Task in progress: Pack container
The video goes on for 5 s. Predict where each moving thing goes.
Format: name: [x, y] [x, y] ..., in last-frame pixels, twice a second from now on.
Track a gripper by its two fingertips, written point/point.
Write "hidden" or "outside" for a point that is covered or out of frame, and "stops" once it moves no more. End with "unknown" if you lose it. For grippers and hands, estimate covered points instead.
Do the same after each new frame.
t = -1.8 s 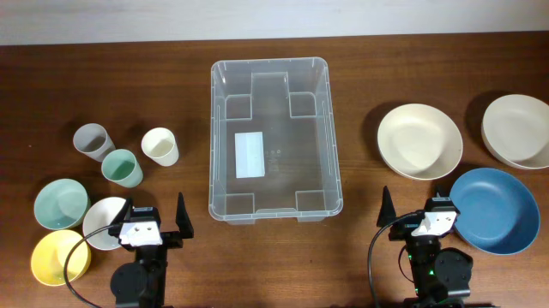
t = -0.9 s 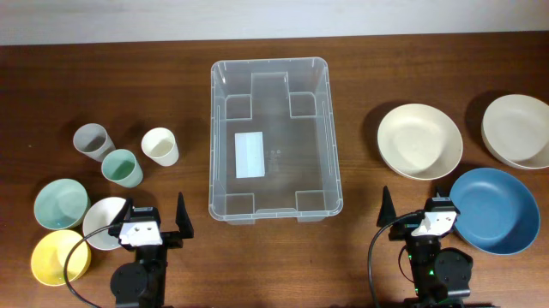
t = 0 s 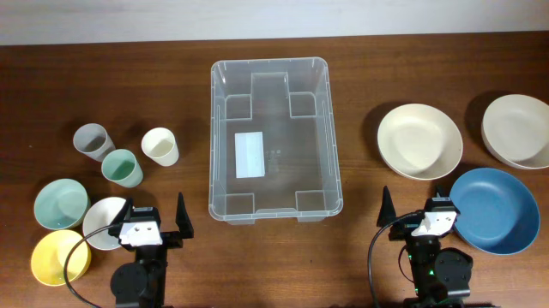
robot's left gripper: [133, 197]/[179, 194] [133, 197]/[179, 194] [133, 197]/[179, 194] [133, 197]/[179, 194] [132, 197]/[179, 193] [119, 190]/[168, 183] [114, 150]/[164, 142] [113, 139]/[163, 131] stops
robot's right gripper: [387, 187]/[432, 186] [387, 187]/[432, 186] [387, 187]/[432, 186] [387, 187]/[432, 186] [387, 187]/[432, 186] [392, 186]/[437, 187] [402, 146]/[450, 152] [399, 111]/[445, 119] [369, 120]/[409, 127] [369, 132]/[405, 136] [375, 139]/[405, 141]

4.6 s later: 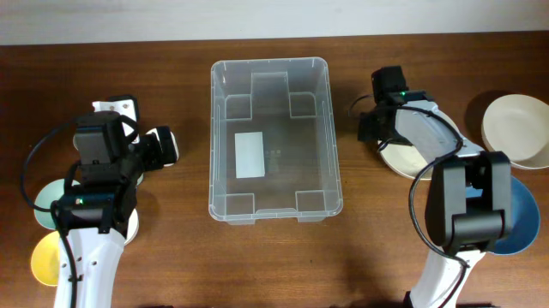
large cream bowl: [419, 141] [421, 141] [426, 140] [422, 122] [379, 36] [269, 79] [266, 111] [271, 121] stops
robot's left gripper: [116, 139]/[165, 131] [116, 139]/[165, 131] [116, 139]/[165, 131] [116, 138]/[165, 130] [116, 136]/[164, 129] [69, 149]/[119, 131] [13, 160]/[62, 129] [17, 158]/[66, 128] [71, 130]/[123, 123] stops
robot's right gripper: [370, 134]/[407, 138] [377, 139]/[404, 141] [387, 138]/[393, 138] [389, 128]/[389, 128] [342, 59]/[342, 59] [255, 125]/[255, 125] [257, 145]/[257, 145] [262, 154]/[266, 141] [294, 85]/[316, 66] [453, 74]/[492, 76] [471, 117]/[505, 122]

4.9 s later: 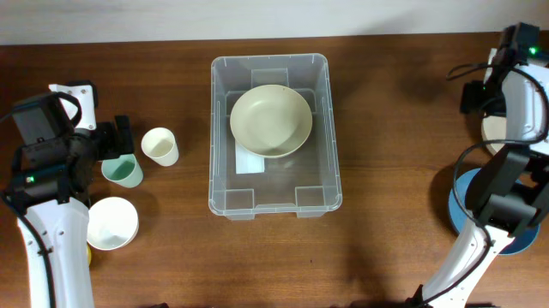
large beige bowl: [520, 131] [520, 131] [523, 133] [526, 137] [474, 68] [400, 28] [266, 92] [268, 112] [272, 119] stops
robot's right gripper: [469, 112]/[504, 116] [472, 129]/[504, 134] [486, 128]/[491, 129] [490, 125]/[490, 125] [490, 88]/[490, 88] [326, 69]/[326, 69] [255, 134]/[255, 134] [257, 149]/[259, 139] [327, 81]/[355, 69] [460, 120]/[500, 146] [438, 174]/[469, 198]

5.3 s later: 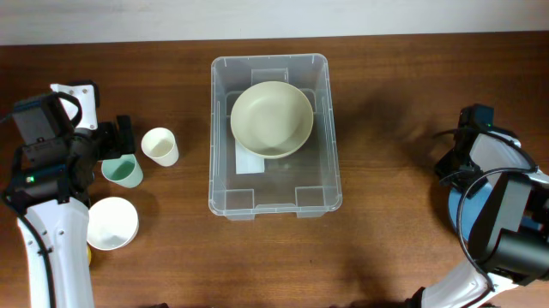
large blue bowl: [494, 210] [451, 138] [408, 65] [348, 76] [285, 109] [272, 115] stops
cream cup: [160, 146] [160, 146] [160, 146] [160, 146] [160, 146] [160, 146] [160, 146] [160, 144] [160, 137] [172, 121] [228, 121]
robot's left gripper: [79, 129]/[129, 124] [79, 129]/[129, 124] [79, 129]/[129, 124] [79, 129]/[129, 124] [79, 129]/[129, 124] [80, 129]/[131, 124] [134, 121]/[180, 126] [154, 144]/[193, 148] [173, 149]/[183, 150] [178, 130]/[179, 130] [251, 119]/[252, 119]
robot's right gripper: [450, 180]/[466, 193] [458, 185]/[458, 185] [380, 83]/[380, 83] [265, 130]/[265, 130] [261, 148]/[263, 133] [368, 65]/[412, 61] [429, 115]/[468, 133] [424, 123]/[461, 140] [424, 124]/[460, 141] [424, 124]/[460, 142] [474, 137]/[507, 163]

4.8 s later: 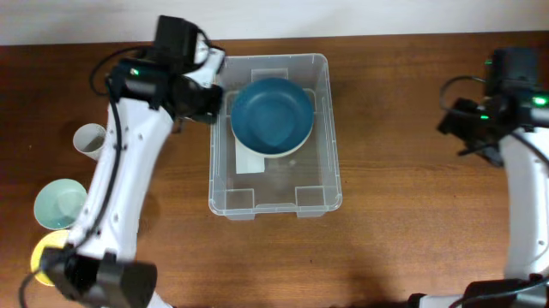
cream cup: [189, 104] [287, 148] [294, 158] [301, 169] [307, 179] stops
green cup: hidden [123, 169] [123, 169] [123, 169] [123, 169] [123, 169] [123, 169] [123, 169] [127, 170] [153, 137] hidden
robot's left gripper: [209, 105]/[209, 105] [305, 148]/[305, 148] [317, 168]/[317, 168] [315, 179]/[316, 179] [302, 152]/[334, 160] [138, 110]/[178, 97] [116, 168]/[151, 151] [115, 173]/[148, 157] [136, 173]/[151, 166] [167, 138]/[168, 138] [278, 133]/[279, 133]
robot's right gripper: [449, 128]/[484, 149] [473, 138]/[506, 163] stops

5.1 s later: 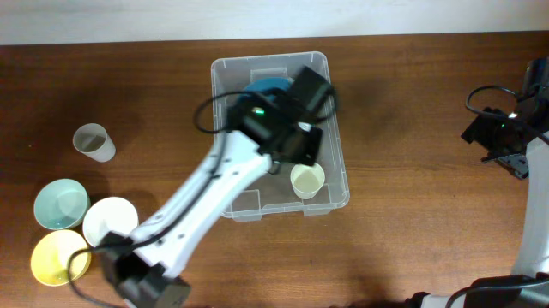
grey cup: [93, 142] [93, 142] [93, 142] [93, 142] [94, 142] [97, 141] [101, 139] hidden [304, 166] [303, 171] [304, 173]
robot's left gripper: [298, 148]/[299, 148] [315, 176]/[323, 179] [253, 136]/[295, 140] [85, 123]/[125, 102] [100, 134]/[134, 118] [115, 136]/[128, 130] [123, 135]/[124, 135] [235, 91]/[235, 91] [320, 164]/[320, 165] [301, 165]/[339, 182] [188, 114]/[234, 110]
robot's right gripper: [472, 138]/[506, 163] [472, 138]/[506, 163] [472, 138]/[506, 163] [472, 138]/[506, 163] [472, 139]/[506, 162] [471, 139]/[506, 162] [471, 139]/[506, 163] [471, 139]/[506, 163] [471, 140]/[506, 163] [471, 140]/[506, 164] [417, 156]/[419, 157]

